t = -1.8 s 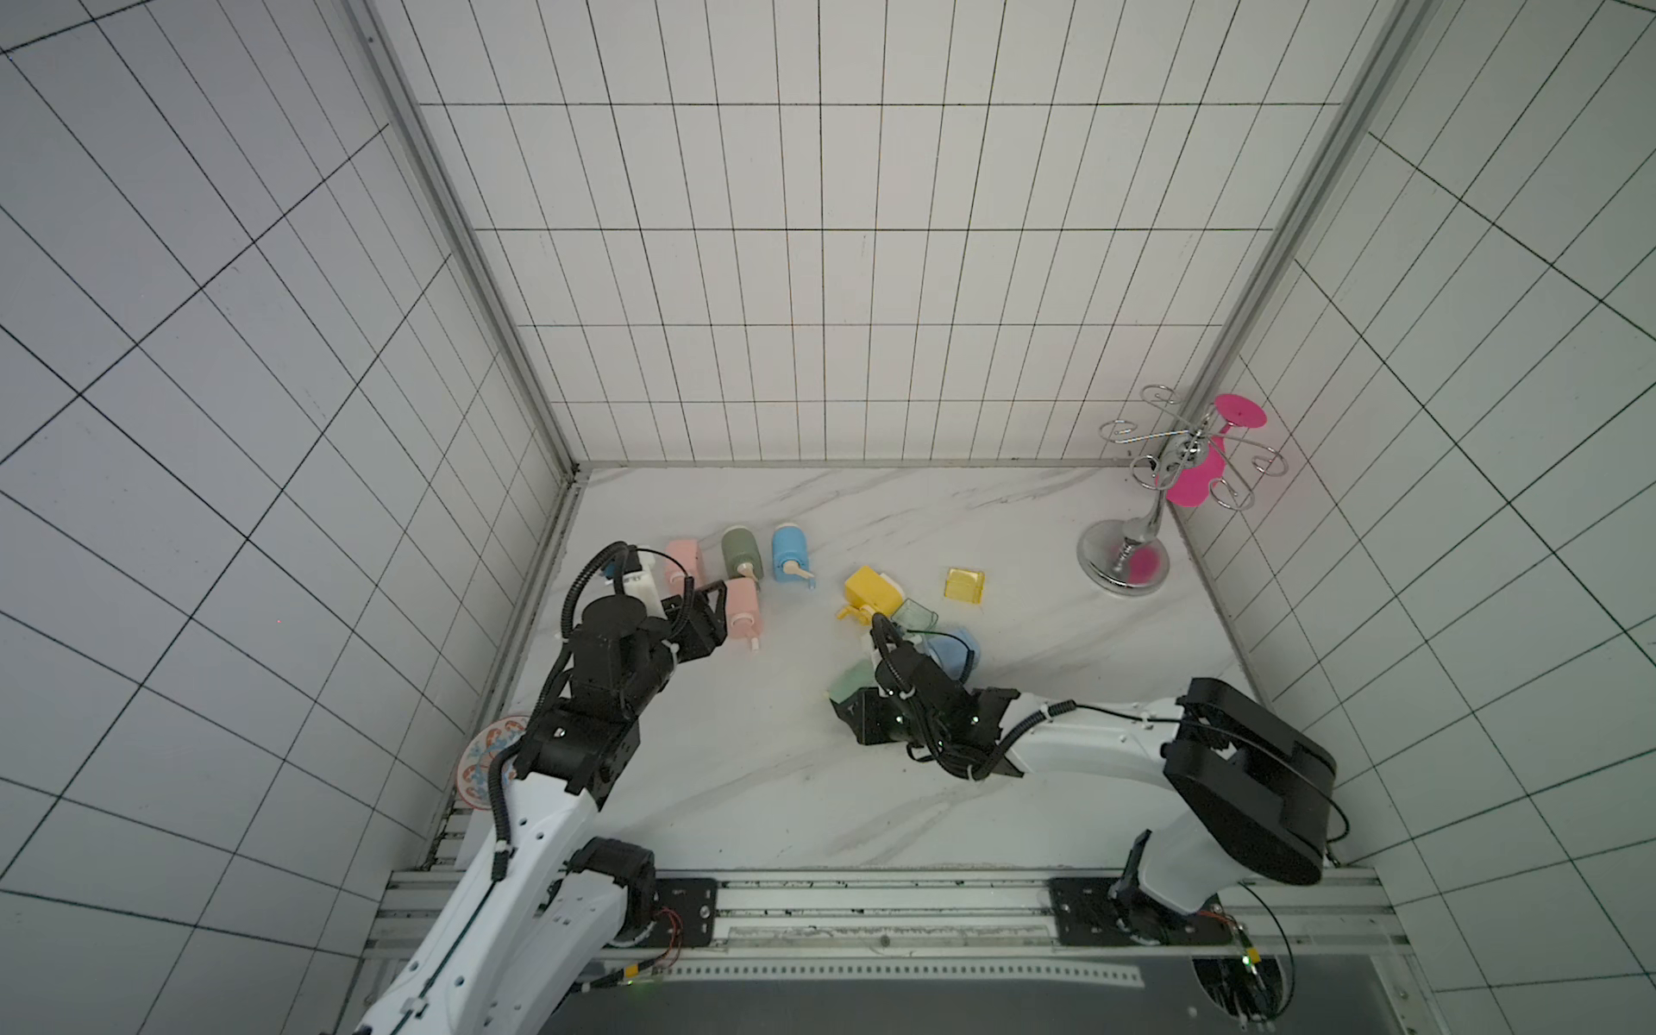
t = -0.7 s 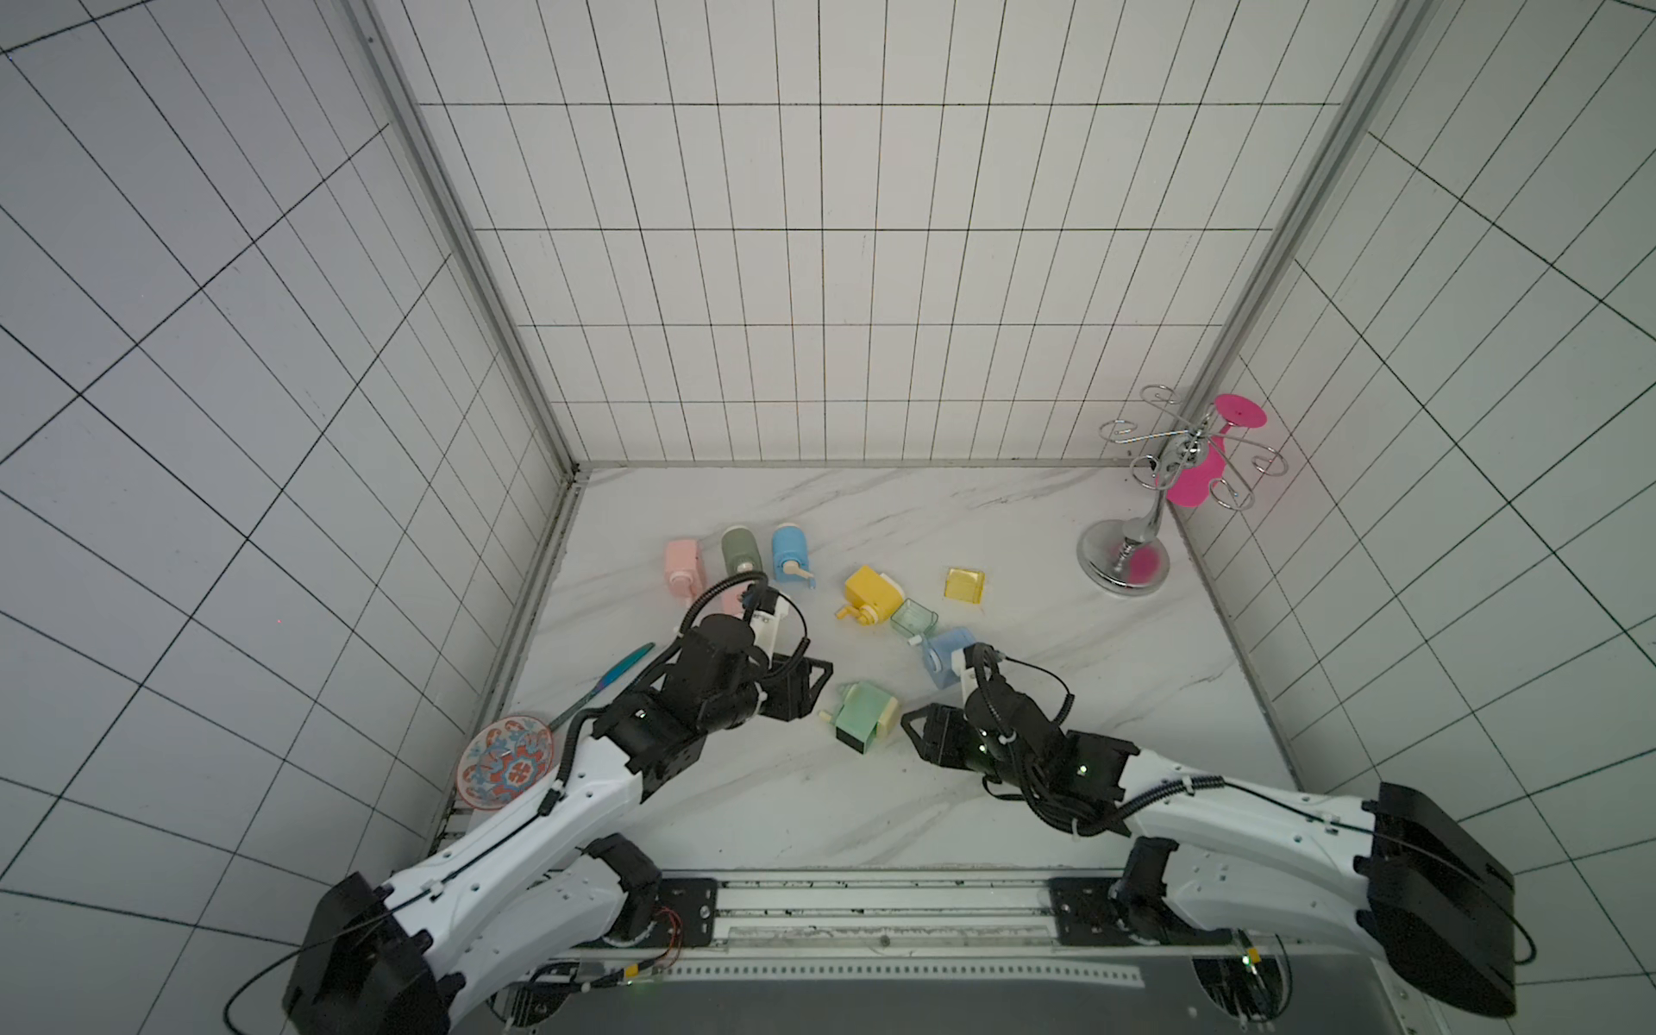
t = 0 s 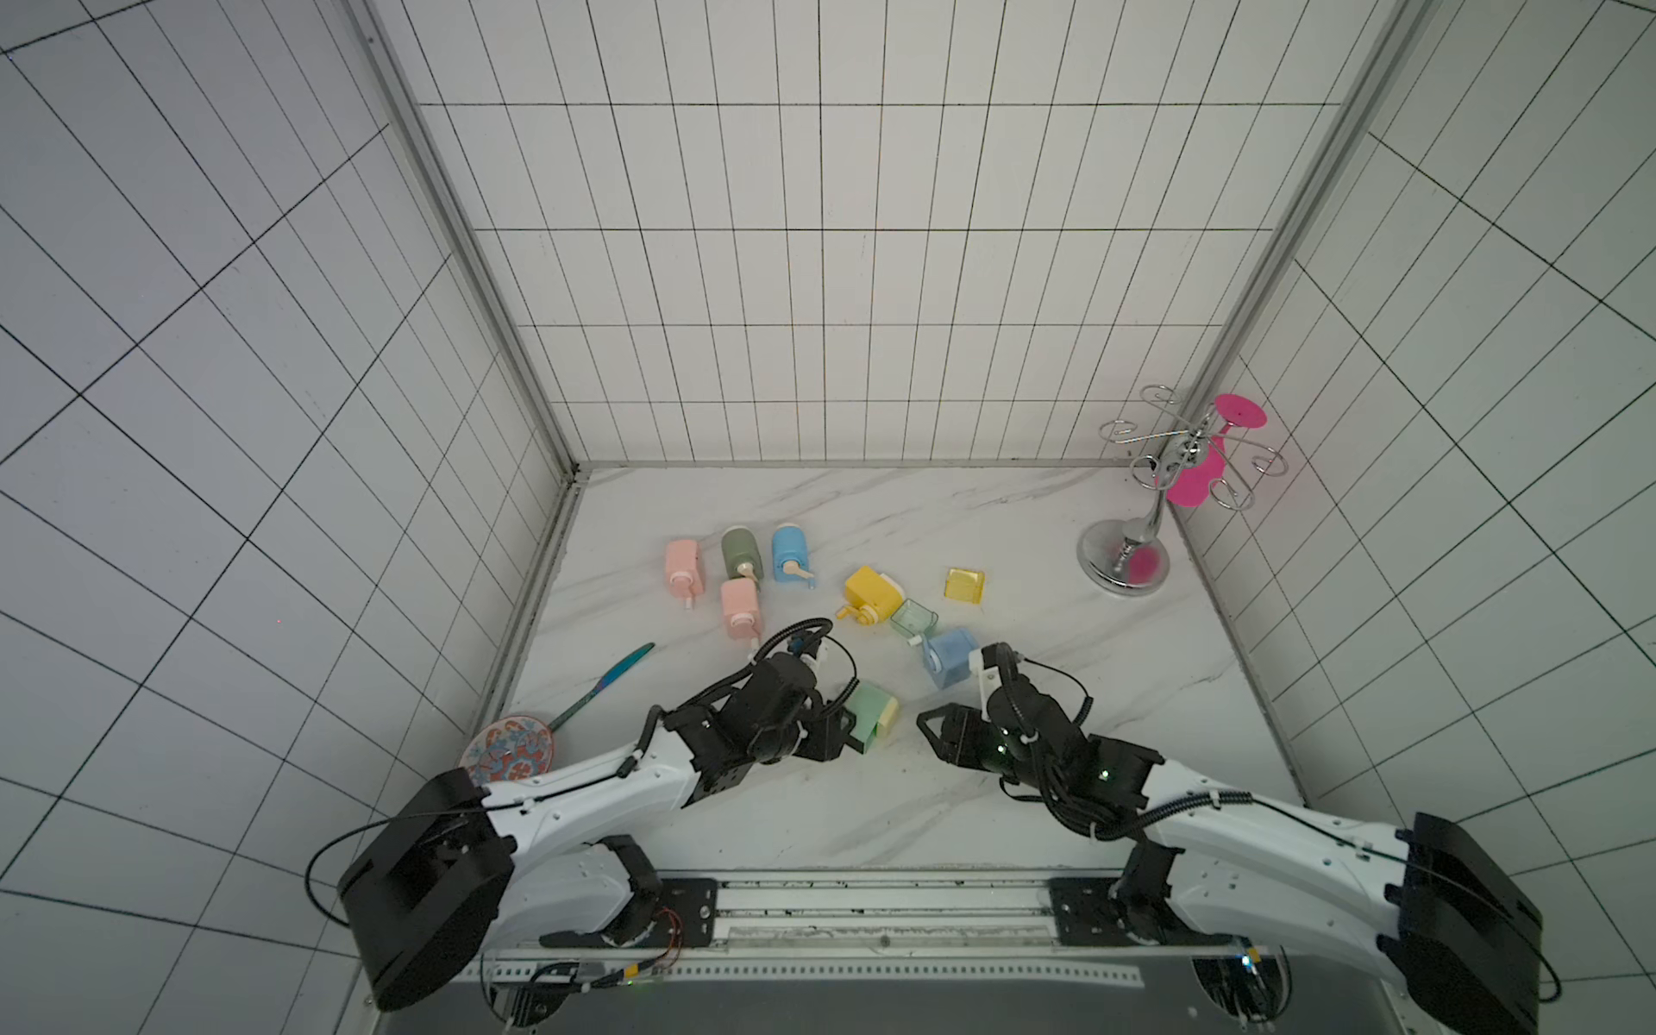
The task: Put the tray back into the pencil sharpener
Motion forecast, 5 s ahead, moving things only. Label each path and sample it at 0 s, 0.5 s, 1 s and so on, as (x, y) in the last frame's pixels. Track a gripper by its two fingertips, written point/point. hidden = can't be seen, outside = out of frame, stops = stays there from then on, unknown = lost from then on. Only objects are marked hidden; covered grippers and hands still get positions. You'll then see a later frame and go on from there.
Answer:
left gripper: (851, 735)/(854, 712) (867, 742)/(859, 720) (854, 720)/(841, 704) (819, 683)/(806, 675) (793, 669)/(781, 666) (789, 668)/(776, 665) (792, 668)/(779, 665) (835, 665)/(822, 660) (868, 685)/(859, 674) (876, 689)/(869, 676) (877, 696)/(867, 681)
right gripper: (919, 727)/(921, 714) (913, 732)/(916, 719) (888, 741)/(897, 724) (857, 750)/(869, 725) (849, 758)/(843, 717) (834, 746)/(834, 709) (843, 748)/(840, 711) (877, 738)/(904, 709) (870, 727)/(905, 700) (857, 737)/(896, 709) (868, 740)/(906, 713)

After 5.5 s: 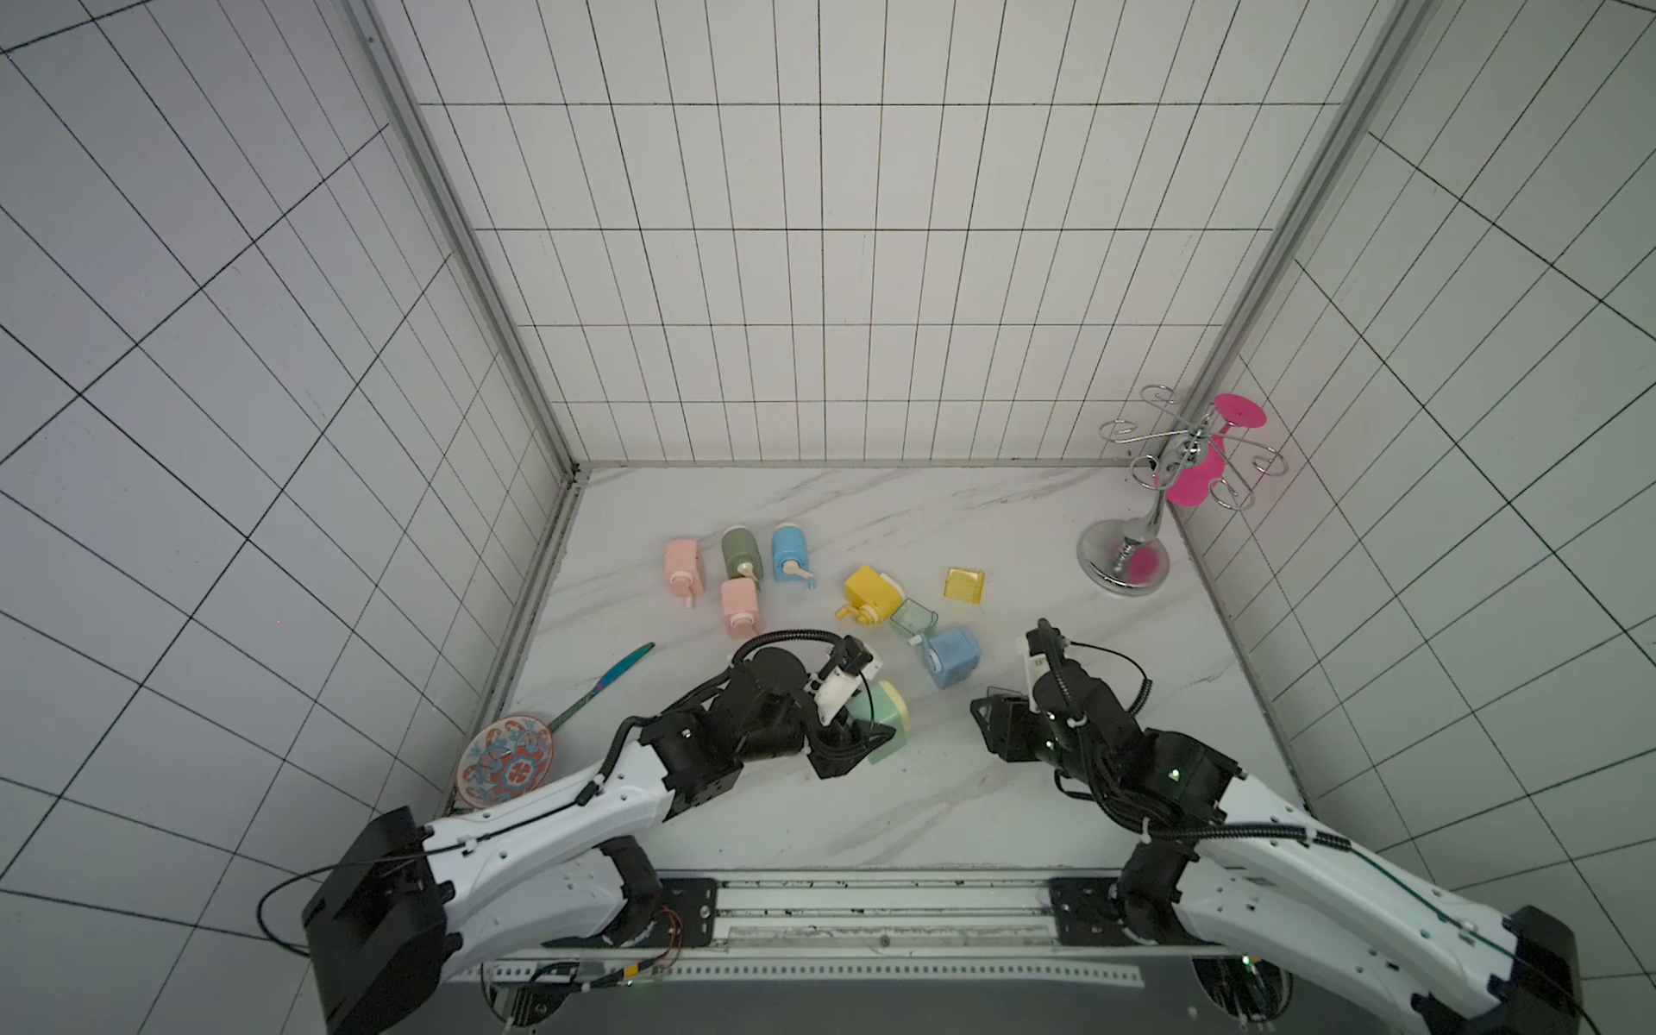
mint green pencil sharpener: (875, 719) (872, 722) (845, 699) (818, 675) (820, 673) (819, 673) (818, 673) (816, 673) (813, 676) (823, 692) (841, 714)
clear green tray: (913, 621) (913, 621) (913, 621) (913, 621) (913, 619) (912, 602) (909, 573) (925, 648) (928, 732) (922, 753) (919, 753)
left gripper: (893, 735)/(872, 701) (887, 745)/(869, 706) (864, 719)/(840, 683) (841, 693)/(810, 660) (843, 692)/(810, 658) (843, 690)/(809, 657) (841, 689)/(808, 657) (839, 690)/(806, 657) (837, 694)/(803, 660) (845, 712)/(815, 675) (859, 737)/(836, 696)
right gripper: (978, 722)/(973, 701) (1012, 724)/(1012, 701) (968, 665)/(963, 643) (924, 605)/(913, 585) (922, 615)/(912, 600) (923, 605)/(912, 591) (925, 582)/(915, 567) (941, 658)/(933, 643) (938, 737)/(930, 723) (938, 743)/(927, 722) (950, 722)/(931, 688)

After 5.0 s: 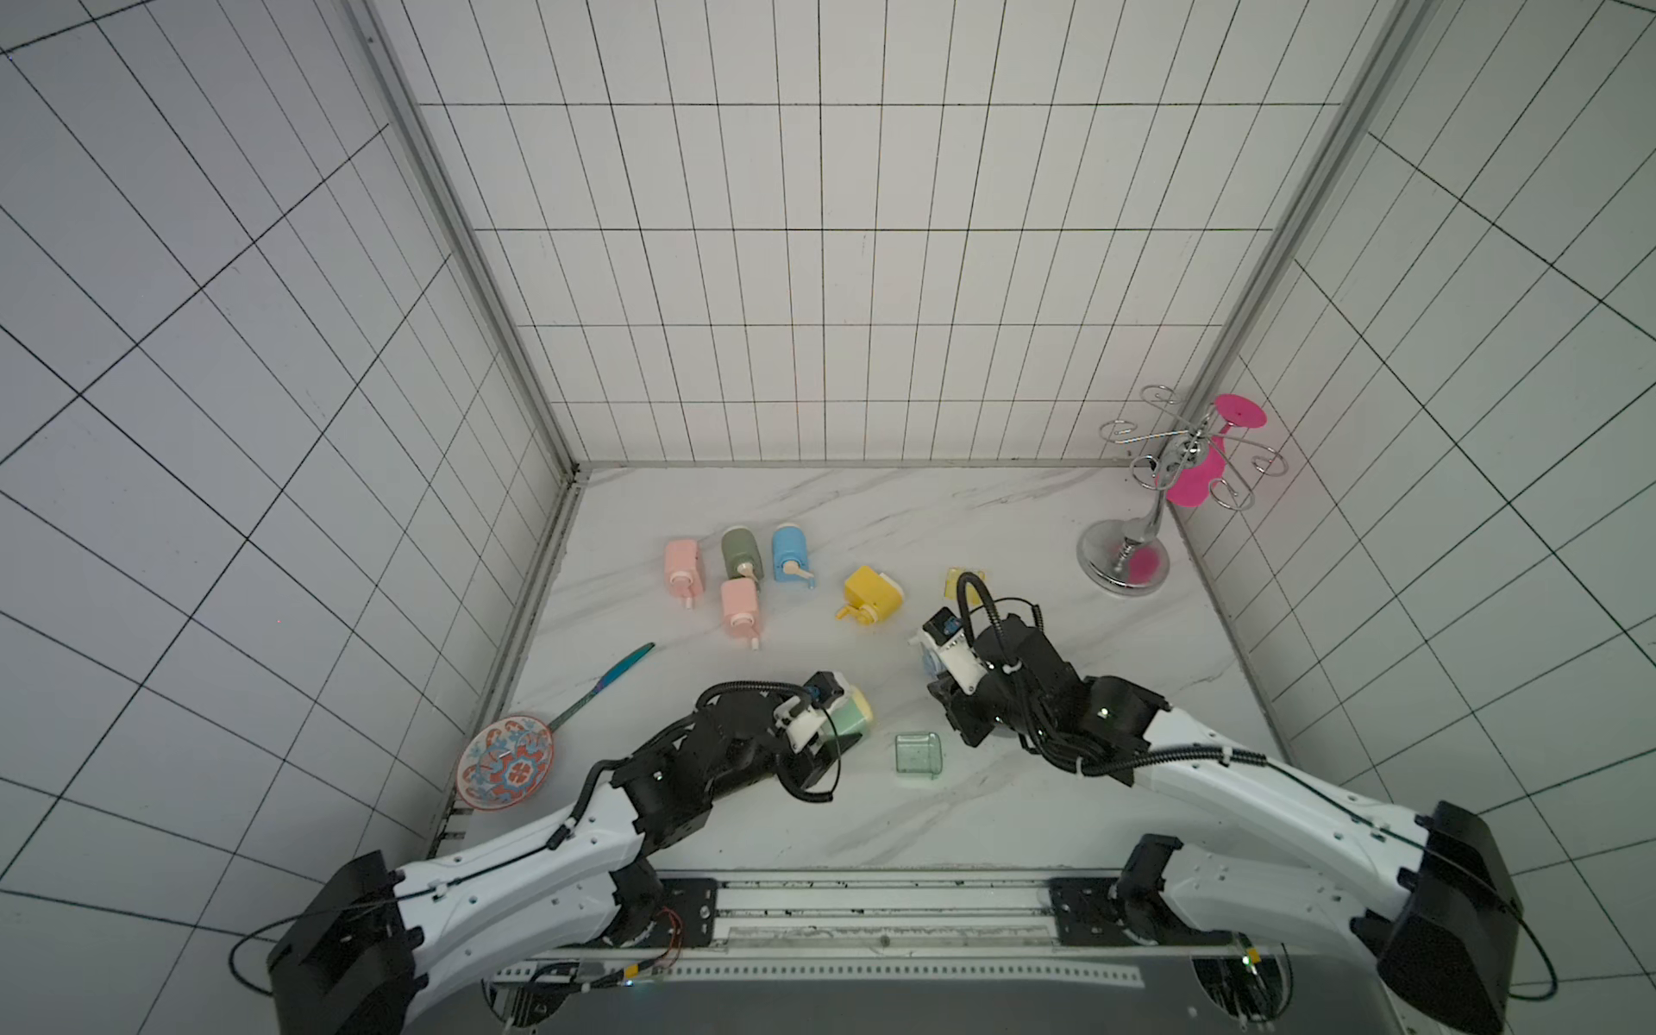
mint green pencil sharpener: (841, 714) (864, 736) (887, 758) (892, 760) (895, 761) stops
clear green tray: (919, 753) (922, 753) (926, 753) (933, 753) (936, 753) (939, 753) (941, 754) (943, 755) (945, 757) stops
left gripper: (859, 737)/(836, 696) (879, 758)/(864, 717) (898, 779)/(893, 737) (900, 781)/(895, 740) (902, 783)/(897, 740) (909, 784)/(902, 738) stops
right gripper: (950, 722)/(931, 688) (943, 740)/(935, 715) (937, 758)/(939, 743) (943, 758)/(946, 745) (947, 758)/(949, 745) (947, 758)/(950, 745) (949, 759)/(951, 744) (952, 760)/(953, 743) (956, 762)/(956, 744) (963, 769)/(960, 750) (967, 772)/(962, 752)

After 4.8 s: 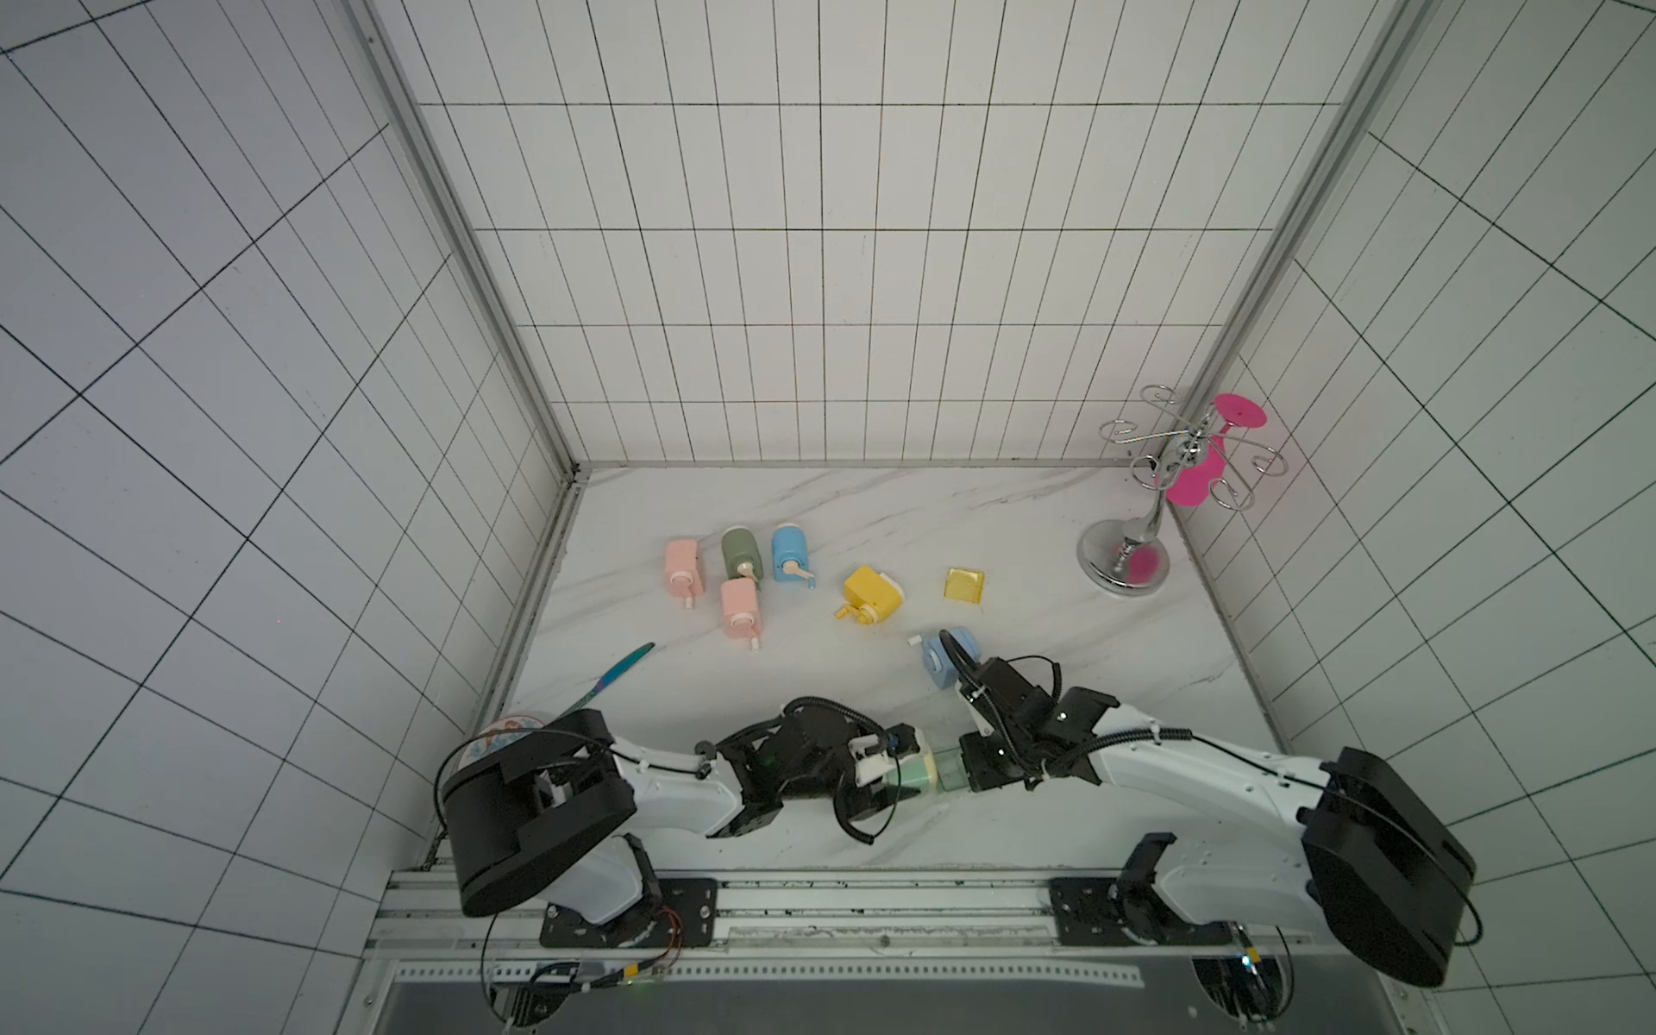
mint green pencil sharpener: (906, 766) (906, 766) (906, 765) (908, 763) (913, 759) (916, 758) (918, 756) (921, 756) (919, 753) (912, 751) (867, 692)
clear green tray: (952, 768) (949, 765) (947, 761) (947, 758) (947, 756) (944, 756) (938, 756) (939, 756) (935, 756) (928, 751) (879, 692)
left gripper: (919, 792)/(911, 745) (919, 793)/(911, 745) (919, 792)/(911, 744) (919, 789)/(911, 742) (923, 783)/(915, 738) (926, 779)/(919, 737) (926, 779)/(919, 735) (928, 779)/(921, 735) (931, 779)/(921, 733) (927, 777)/(915, 730) (887, 710)/(858, 678)
right gripper: (968, 774)/(963, 753) (966, 769)/(961, 750) (965, 765)/(960, 747) (963, 763)/(957, 745) (963, 761)/(957, 743) (955, 758)/(955, 743) (948, 754)/(950, 740) (957, 757)/(960, 744) (952, 758)/(952, 743) (958, 746)/(958, 732) (999, 743)/(997, 726)

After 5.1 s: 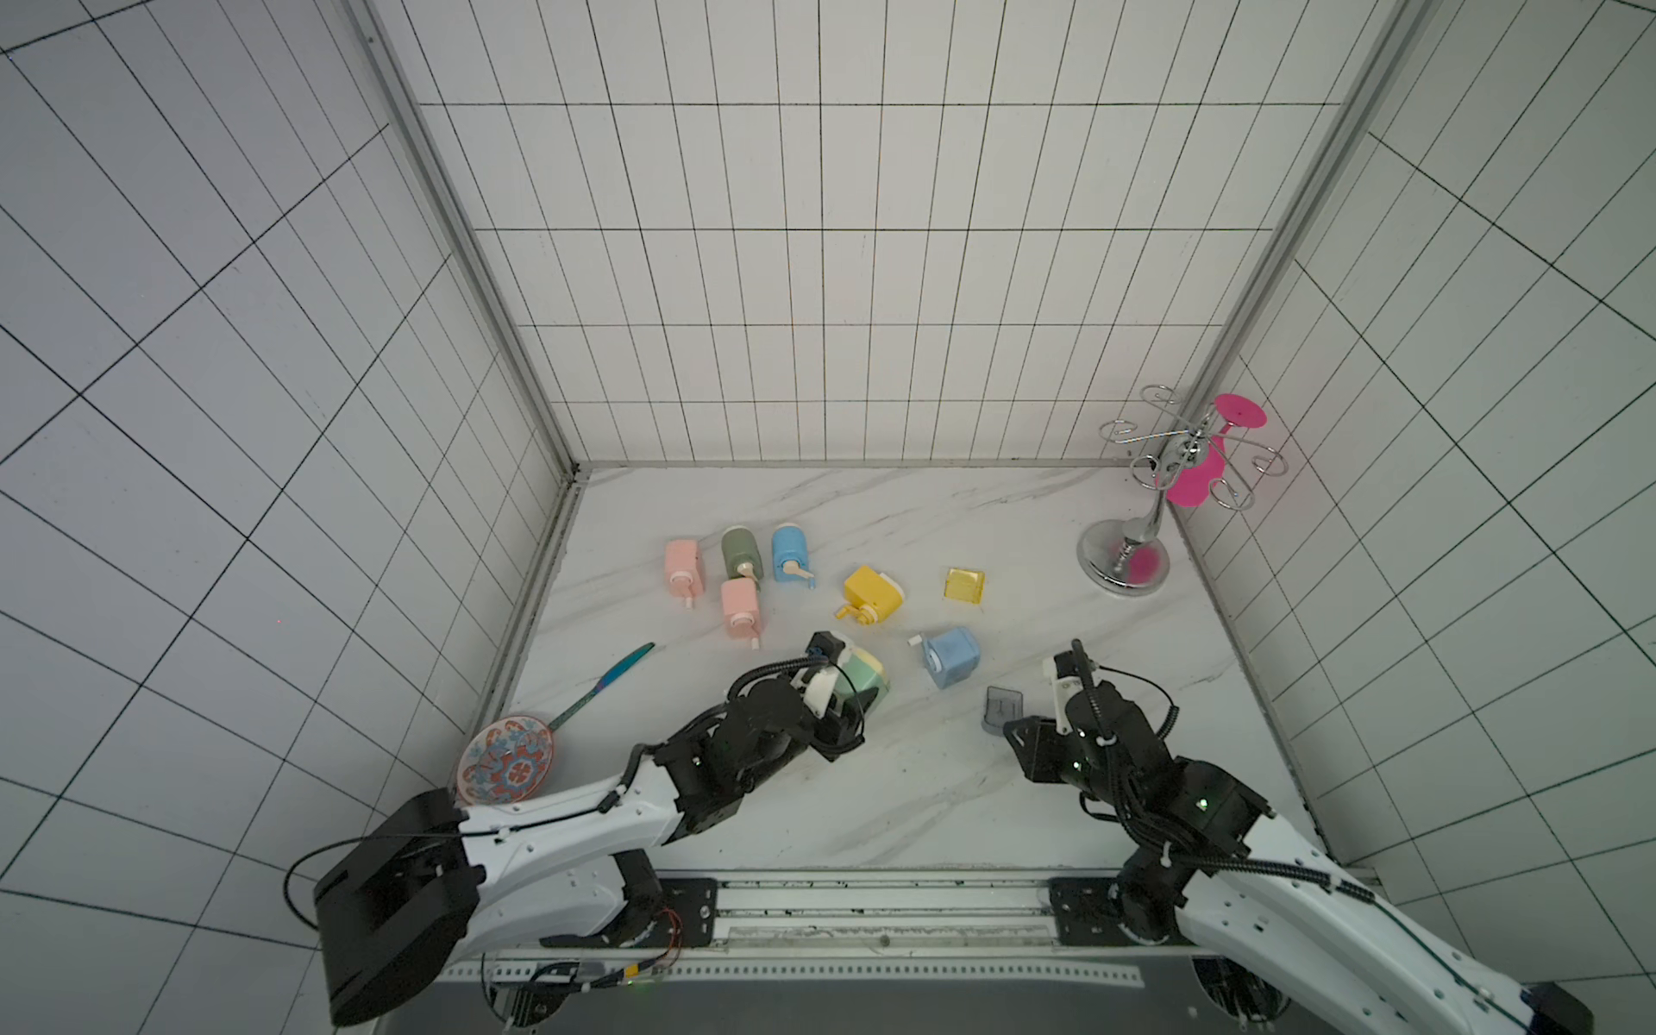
mint green pencil sharpener: (856, 678) (812, 616) hidden hidden hidden hidden (794, 600) stops
left gripper: (877, 693)/(844, 665) (833, 621)/(800, 608) (814, 606)/(780, 600) (812, 603)/(776, 600) (820, 597)/(776, 593) (825, 585)/(781, 577) (783, 588)/(756, 577) (766, 598)/(747, 588) stops
right gripper: (1009, 743)/(1007, 724) (1009, 743)/(1007, 724) (1006, 738)/(1003, 723) (1004, 735)/(1001, 719) (1003, 736)/(1001, 719) (1001, 737)/(1001, 719) (977, 689)/(972, 666) (923, 638)/(910, 607) (876, 614)/(857, 579) (864, 613)/(845, 578) (862, 629)/(843, 594)

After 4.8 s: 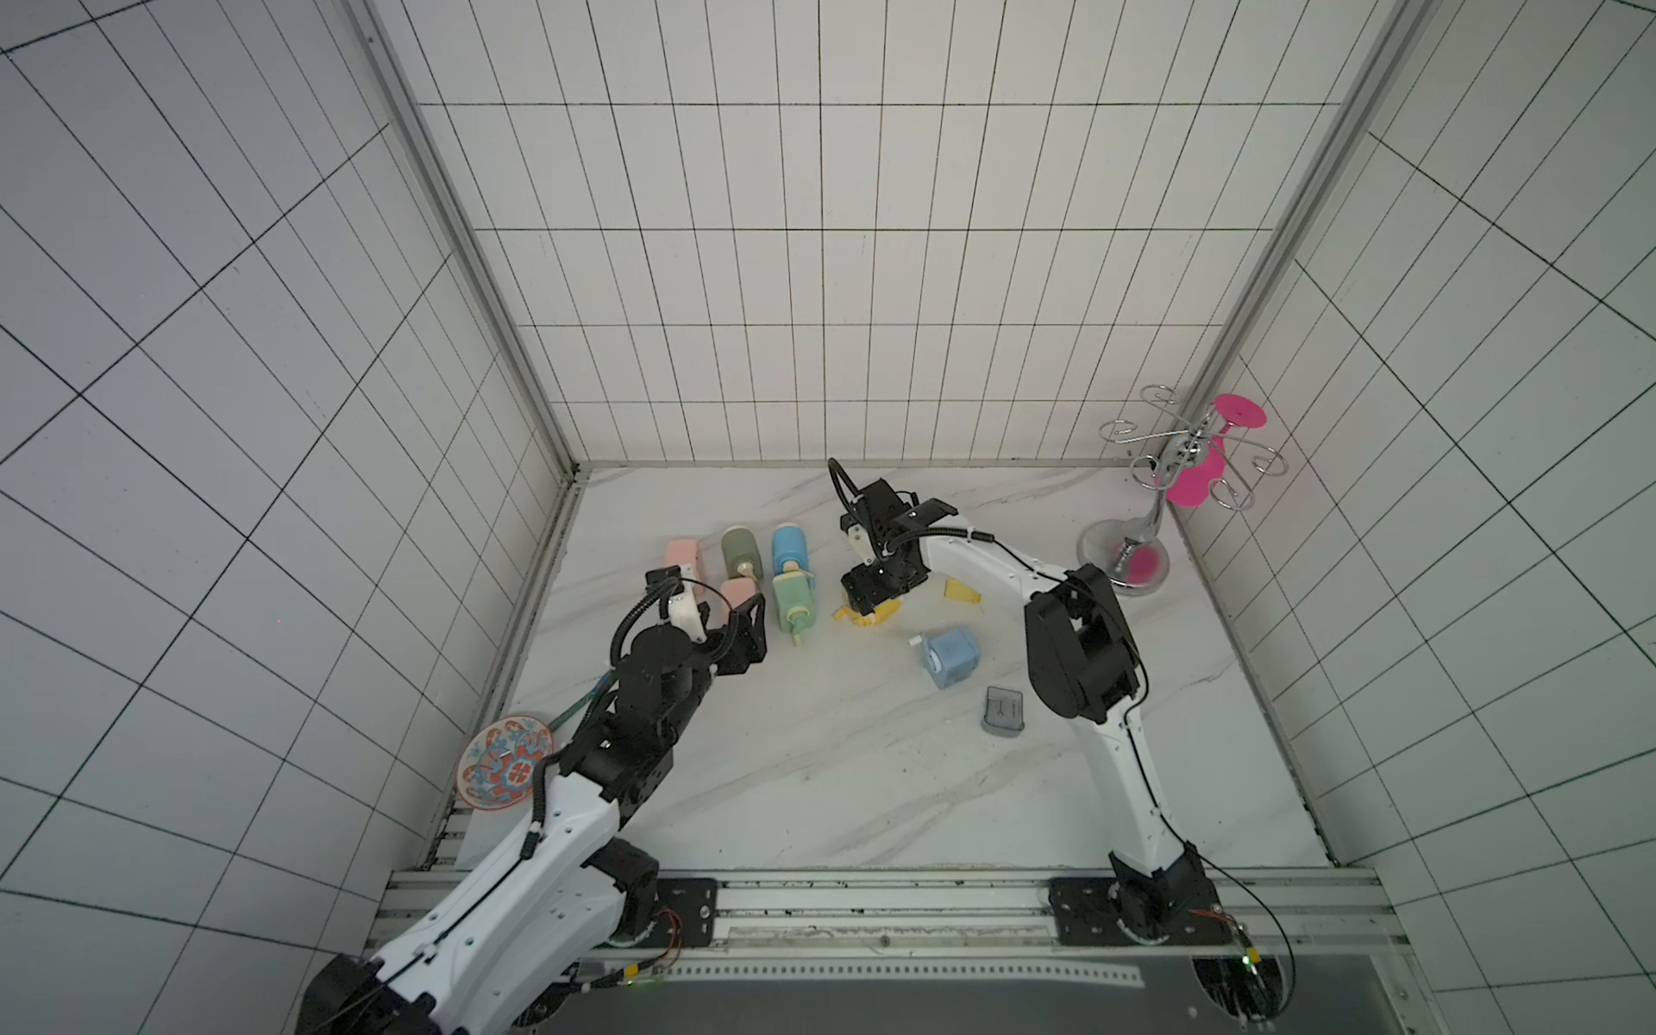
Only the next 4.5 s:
yellow pencil sharpener: (869, 598) (862, 633) (847, 698) (827, 743) stops
left gripper: (763, 600)/(745, 598) (758, 600)/(740, 599) (735, 603)/(715, 604) (714, 608)/(693, 611) (725, 616)/(706, 615) (751, 619)/(731, 616) stops
right gripper: (864, 613)/(846, 580) (859, 647)/(839, 611) (844, 716)/(826, 676) (821, 765)/(808, 719) (815, 763)/(802, 718) (908, 669)/(897, 625) (960, 616)/(943, 582) (978, 597)/(964, 572) stops

